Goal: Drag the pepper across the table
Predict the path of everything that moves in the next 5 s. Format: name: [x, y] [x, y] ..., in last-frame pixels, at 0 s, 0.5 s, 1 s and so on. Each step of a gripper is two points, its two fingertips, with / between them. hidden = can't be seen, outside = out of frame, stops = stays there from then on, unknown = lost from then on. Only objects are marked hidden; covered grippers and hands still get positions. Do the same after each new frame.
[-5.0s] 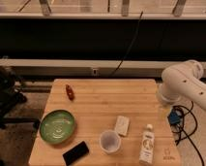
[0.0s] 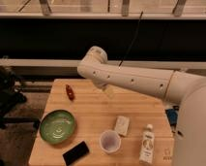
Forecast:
robot's right gripper: [112, 100]/[97, 85] [108, 98]/[93, 84] [105, 96]/[88, 83] [101, 94]/[84, 82] [100, 92]/[82, 82] [98, 91]/[80, 82] [97, 91]/[78, 82] [95, 91]/[76, 83] [93, 90]/[74, 83] [91, 90]/[72, 84] [88, 89]/[69, 84]

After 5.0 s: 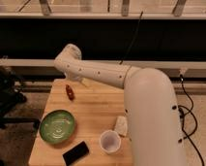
robot's right gripper: [88, 89]/[69, 84] [86, 89]/[66, 85] [83, 91]/[64, 86] [82, 92]/[63, 88] [82, 94]/[63, 89] [81, 95]/[63, 91] [82, 98]/[64, 94] [83, 100]/[65, 96] [84, 101]/[67, 97] stops

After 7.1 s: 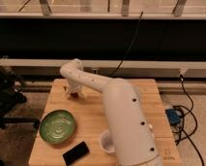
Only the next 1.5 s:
robot's right gripper: [85, 100]/[67, 99] [84, 99]/[65, 100] [83, 97]/[67, 98] [78, 97]/[73, 98]

